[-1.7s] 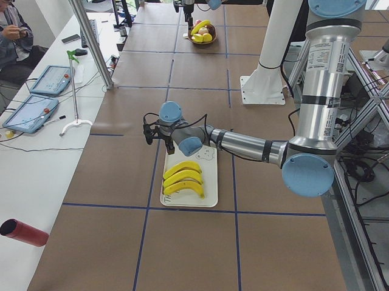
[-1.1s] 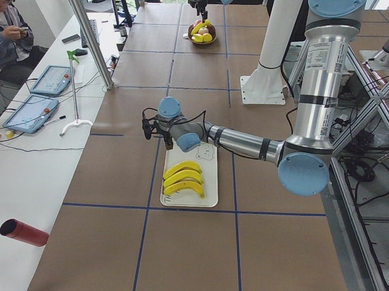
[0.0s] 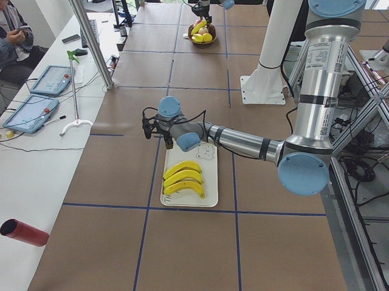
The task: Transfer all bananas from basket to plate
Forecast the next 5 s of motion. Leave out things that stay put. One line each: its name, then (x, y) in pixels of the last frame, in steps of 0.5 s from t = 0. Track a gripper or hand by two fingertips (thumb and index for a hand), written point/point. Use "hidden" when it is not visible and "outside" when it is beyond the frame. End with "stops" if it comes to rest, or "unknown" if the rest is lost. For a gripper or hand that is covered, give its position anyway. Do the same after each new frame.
yellow banana: (199, 27) (198, 26) (197, 24) (189, 25) (179, 26) (177, 34) (181, 48) (183, 59) (181, 65) (181, 68) (181, 69)
hand on the left: (20, 32)/(24, 33) (27, 41)/(31, 43) (34, 51)/(37, 53) (34, 48)/(37, 51) (31, 42)/(35, 45) (26, 34)/(29, 37) (17, 24)/(20, 26) (11, 18)/(15, 20) (15, 22)/(19, 24) (15, 26)/(20, 27) (13, 25)/(17, 26)
hand on the right: (24, 30)/(22, 34) (45, 24)/(46, 25) (66, 18)/(71, 17) (58, 22)/(61, 22) (42, 29)/(40, 31) (29, 29)/(25, 31) (19, 23)/(15, 23) (14, 19)/(9, 18) (16, 20)/(12, 20) stops
robot's left gripper: (168, 146)/(164, 130) (168, 146)/(164, 130) (168, 146)/(164, 130) (168, 146)/(164, 129) (166, 139)/(161, 123) (165, 129)/(161, 114) (169, 110)/(163, 96) (172, 92)/(167, 77) (175, 79)/(169, 66) (177, 76)/(171, 63) (179, 76)/(173, 62)
robot's right gripper: (208, 28)/(202, 22) (208, 29)/(204, 25) (206, 26)/(203, 24) (198, 23)/(195, 21) (187, 26)/(185, 23) (182, 36)/(180, 33) (183, 48)/(182, 46) (184, 65)/(184, 65) (185, 71)/(185, 72) (188, 73)/(188, 73) (189, 73)/(189, 74)

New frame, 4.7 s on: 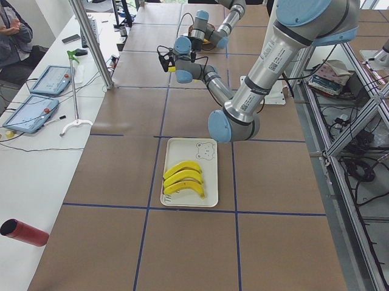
yellow banana: (181, 69) (181, 70) (182, 70) (182, 70) (182, 71) (181, 77) (177, 90) (173, 113) (182, 135) (184, 147) (186, 159)
hand on the left: (15, 28)/(19, 28) (12, 22)/(15, 23) (9, 17)/(12, 18) (6, 11)/(8, 13) (7, 11)/(10, 12) (6, 10)/(9, 11) (7, 10)/(9, 11) (8, 11)/(11, 13) (6, 9)/(8, 11) (4, 7)/(6, 8) (3, 6)/(5, 6)
hand on the right: (16, 22)/(13, 24) (14, 19)/(10, 19) (11, 16)/(8, 14) (8, 12)/(6, 9) (10, 12)/(7, 10) (9, 11)/(6, 8) (9, 11)/(6, 8) (11, 13)/(8, 11) (9, 11)/(7, 8) (8, 9)/(5, 6) (6, 7)/(3, 4)
robot's left gripper: (178, 75)/(172, 62) (180, 76)/(174, 63) (179, 76)/(174, 65) (178, 74)/(175, 67) (177, 74)/(175, 68) (175, 75)/(173, 70) (171, 94)/(168, 89) (166, 116)/(163, 111) (174, 140)/(172, 135) (178, 158)/(177, 153) (176, 162)/(175, 155)
robot's right gripper: (188, 73)/(188, 74) (189, 73)/(189, 74) (189, 73)/(189, 74) (189, 73)/(189, 74) (190, 73)/(190, 74) (186, 69)/(186, 71) (180, 68)/(183, 65) (182, 56)/(183, 49) (180, 39)/(178, 30) (180, 25)/(176, 18) (180, 22)/(176, 15)

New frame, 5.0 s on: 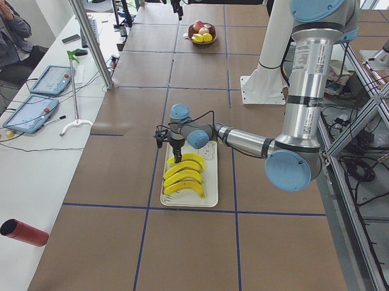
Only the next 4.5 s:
robot's left gripper: (176, 162)/(175, 154) (169, 171)/(170, 156) (160, 190)/(166, 172) (167, 212)/(172, 190) (170, 213)/(175, 192) (171, 214)/(176, 192) (175, 217)/(180, 195) stops
robot's right gripper: (181, 22)/(176, 15) (182, 18)/(178, 11) (188, 8)/(184, 1) (198, 1)/outside (200, 2)/outside stops

